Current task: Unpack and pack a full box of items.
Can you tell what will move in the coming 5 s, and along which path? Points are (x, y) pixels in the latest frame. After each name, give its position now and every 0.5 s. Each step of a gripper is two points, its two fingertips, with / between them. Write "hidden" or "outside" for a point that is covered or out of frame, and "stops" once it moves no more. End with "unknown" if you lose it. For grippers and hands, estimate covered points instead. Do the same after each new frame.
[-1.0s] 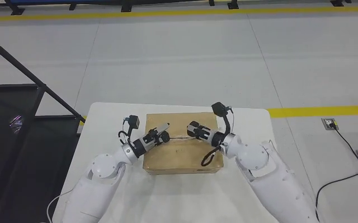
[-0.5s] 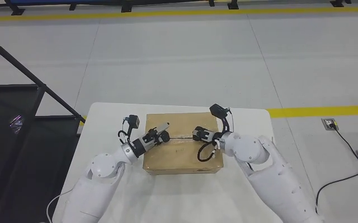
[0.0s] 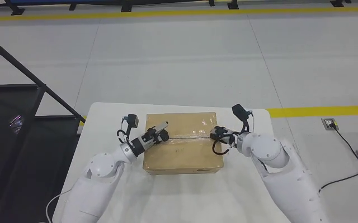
robot's left gripper: (166, 133)/(166, 122) (160, 134)/(159, 123) (150, 135)/(146, 124) (138, 137)/(130, 127) (138, 141)/(132, 130) (131, 140)/(122, 131) (128, 137)/(114, 128) (141, 136)/(130, 125) (144, 137)/(134, 124) (145, 138)/(136, 124) (147, 138)/(138, 124)
robot's right gripper: (211, 130)/(211, 131) (213, 125)/(213, 125) (189, 136)/(189, 136) (173, 137)/(173, 137) (158, 138)/(158, 138) (152, 136)/(152, 136) (152, 137)/(152, 137) (154, 137)/(154, 137) (161, 139)/(161, 139) (173, 136)/(173, 136) (193, 130)/(193, 130)

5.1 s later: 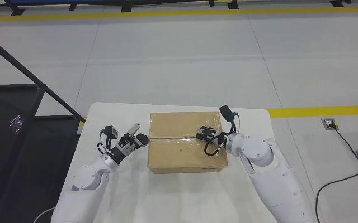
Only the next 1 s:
robot's left gripper: (146, 137)/(138, 124) (139, 137)/(129, 124) (128, 137)/(115, 126)
robot's right gripper: (197, 130)/(197, 130) (217, 128)/(217, 128) (239, 127)/(239, 127)

